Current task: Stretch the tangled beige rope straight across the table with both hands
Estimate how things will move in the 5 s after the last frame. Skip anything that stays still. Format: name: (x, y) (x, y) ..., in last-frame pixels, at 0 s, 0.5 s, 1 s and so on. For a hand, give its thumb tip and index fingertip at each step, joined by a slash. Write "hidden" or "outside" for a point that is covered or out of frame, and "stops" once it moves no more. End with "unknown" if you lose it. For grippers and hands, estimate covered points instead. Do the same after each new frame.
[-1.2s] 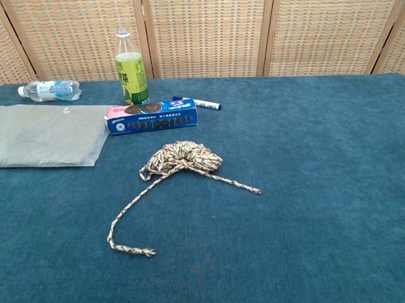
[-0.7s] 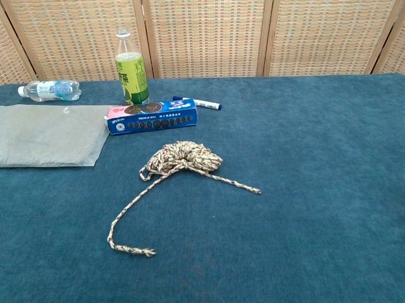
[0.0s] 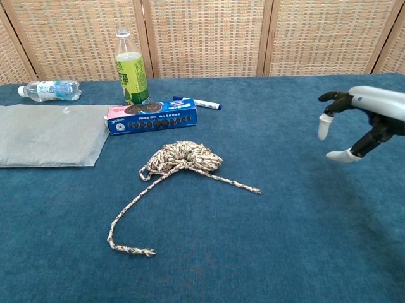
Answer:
left robot hand: outside outside outside outside outside (14, 205)/(68, 135) (78, 235)/(108, 210) (99, 246)/(119, 232) (107, 252)/(121, 242) (112, 246)/(120, 243) (114, 249)/(118, 247)
right robot hand: (327, 155)/(321, 139) (267, 176)/(265, 164) (251, 187)/(251, 177) (245, 191)/(246, 185) (244, 191)/(246, 188) (241, 191)/(243, 188) stops

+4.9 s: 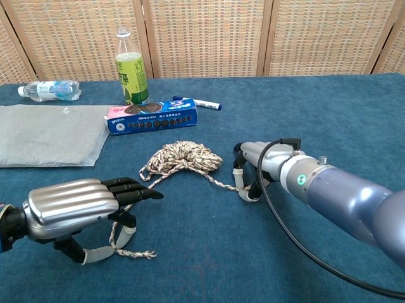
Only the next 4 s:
left robot hand: (114, 249)/(118, 247) (116, 250)/(118, 247) (102, 230)/(104, 228) (51, 183)/(53, 180) (6, 159)/(8, 156) (0, 158)/(0, 155) (0, 155)/(0, 152) outside outside
right robot hand: (239, 191)/(240, 189) (239, 191)/(240, 188) (246, 186)/(247, 183) (277, 170)/(278, 167) (317, 158)/(318, 155) (335, 157)/(337, 154) (344, 150)/(331, 122) (359, 136)/(326, 69) outside

